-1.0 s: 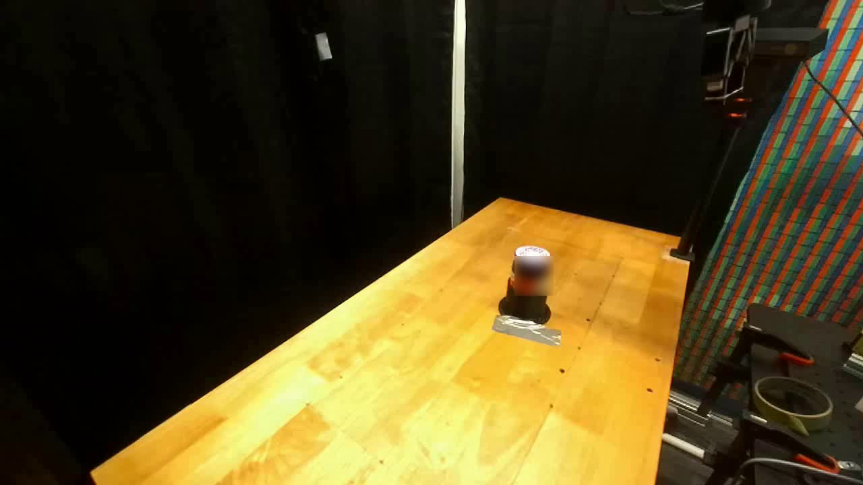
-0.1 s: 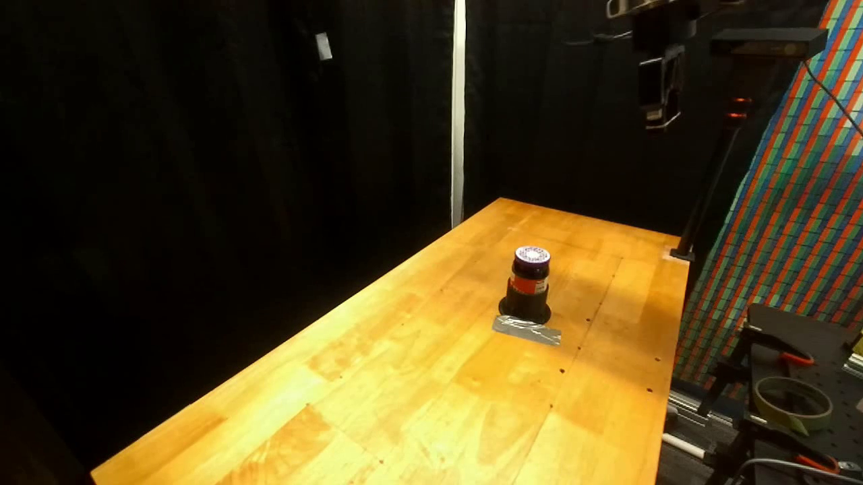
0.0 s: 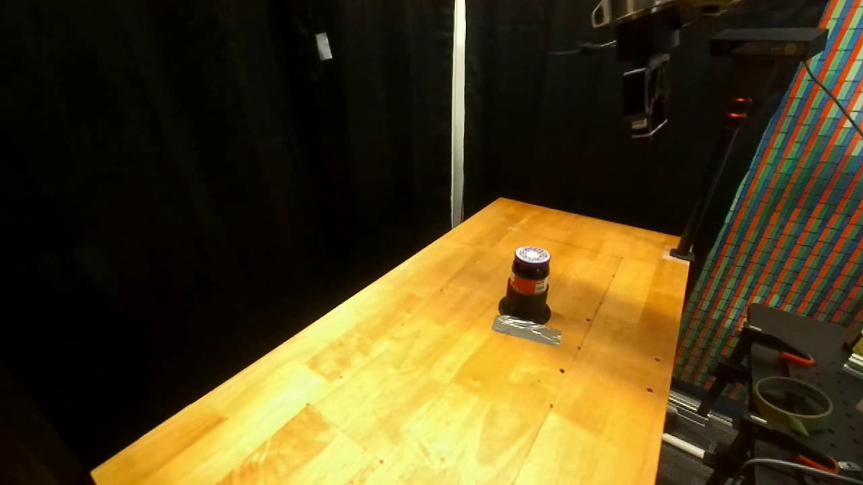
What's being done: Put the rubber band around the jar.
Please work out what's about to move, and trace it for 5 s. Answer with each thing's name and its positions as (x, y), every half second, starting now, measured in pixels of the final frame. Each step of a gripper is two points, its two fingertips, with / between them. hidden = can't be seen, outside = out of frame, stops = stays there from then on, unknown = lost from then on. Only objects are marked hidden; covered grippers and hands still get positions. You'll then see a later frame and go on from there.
thin rubber band: (650, 129) (603, 171) (556, 213) (518, 249) (525, 255) (538, 254) (540, 265) (542, 266) (541, 268) (535, 271) (533, 270)
gripper: (659, 125)/(645, 141) (562, 188)/(532, 206) (539, 224)/(507, 243) (535, 243)/(504, 264) (544, 247)/(513, 269) (562, 246)/(531, 267) (559, 262)/(527, 280) (569, 259)/(536, 275) (572, 272)/(545, 283) (563, 279)/(556, 281) (561, 275)/(560, 276)

